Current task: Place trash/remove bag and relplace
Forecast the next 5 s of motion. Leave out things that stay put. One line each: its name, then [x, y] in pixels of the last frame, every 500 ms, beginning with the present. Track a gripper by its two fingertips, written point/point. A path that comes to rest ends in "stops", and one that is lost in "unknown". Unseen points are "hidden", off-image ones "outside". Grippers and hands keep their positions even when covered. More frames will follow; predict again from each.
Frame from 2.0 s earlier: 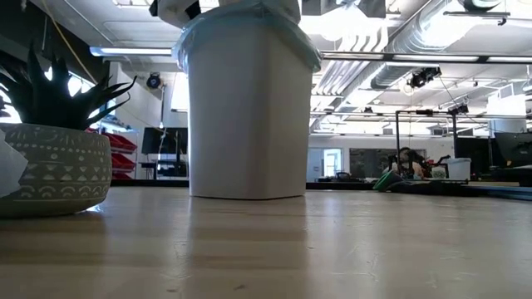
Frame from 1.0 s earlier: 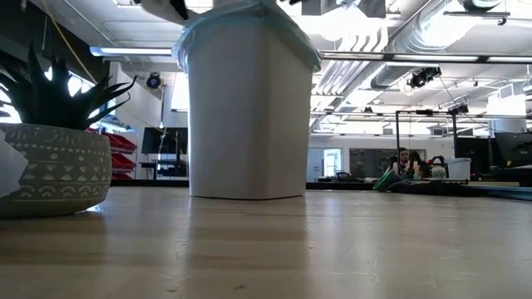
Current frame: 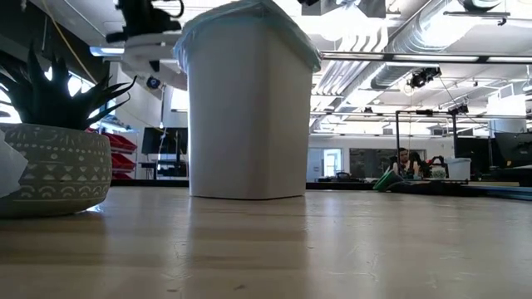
white trash can: [248, 103] [248, 103] [248, 103] [248, 103] [248, 103] [248, 103] [247, 102] [256, 98] [265, 95] stops
white swing lid: [178, 56] [168, 105] [161, 143] [164, 158] stops
light blue trash bag: [249, 43] [249, 43] [249, 43] [249, 43] [249, 43] [248, 43] [247, 41] [256, 31] [266, 21] stops
robot's left gripper: [152, 68]/[154, 68] [137, 119]/[139, 119] [120, 157]/[123, 156] [126, 160]/[133, 159] [145, 122]/[150, 120] [174, 80]/[177, 75] [195, 85]/[198, 81] [198, 83]/[201, 79] [197, 71]/[200, 67] [190, 19]/[191, 13] outside
robot's right gripper: [300, 2]/[308, 4] outside/[309, 0] outside/[309, 1] outside/[309, 1] [309, 12]/[312, 11] [291, 29]/[294, 22] [286, 31]/[286, 31] outside outside outside outside

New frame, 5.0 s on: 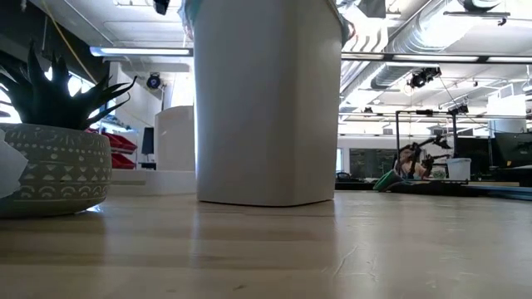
robot's left gripper: outside outside [238, 1]/outside outside outside outside outside outside outside outside outside
robot's right gripper: outside outside outside outside outside outside [320, 23]/[327, 22] outside outside outside outside

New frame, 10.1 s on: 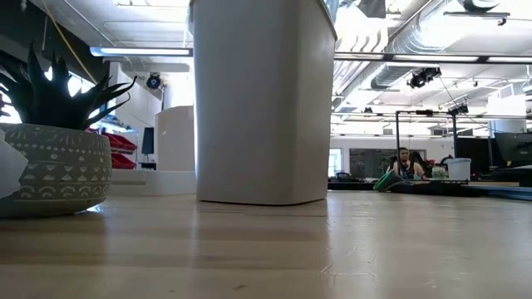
light blue trash bag: [263, 8] [263, 8] [263, 8] [263, 8] [263, 8] [263, 7] [263, 6] [263, 5] [263, 5] [263, 5] [253, 4]

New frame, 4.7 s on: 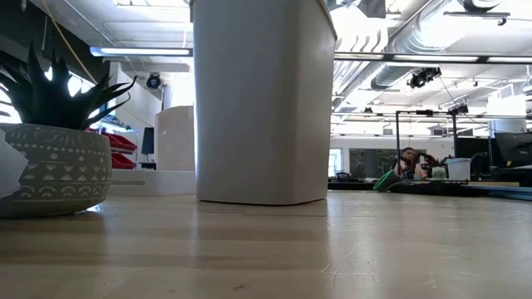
light blue trash bag: [263, 5] [248, 4] [232, 5] [231, 5] [230, 5] [229, 5] [228, 5] hidden hidden hidden hidden
robot's left gripper: outside outside [191, 19]/[192, 6] [189, 21]/[190, 18] [186, 24]/[188, 11] [184, 37]/[187, 22] [199, 20]/[199, 19] outside outside outside outside

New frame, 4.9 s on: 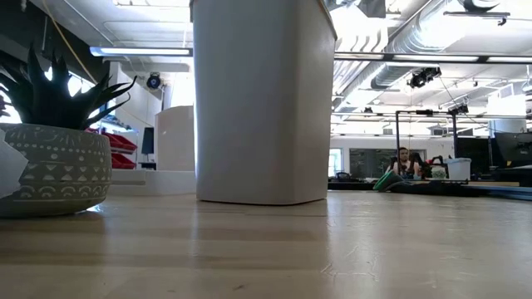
robot's left gripper: outside outside outside outside outside outside outside outside outside outside [273, 18]/[283, 6]

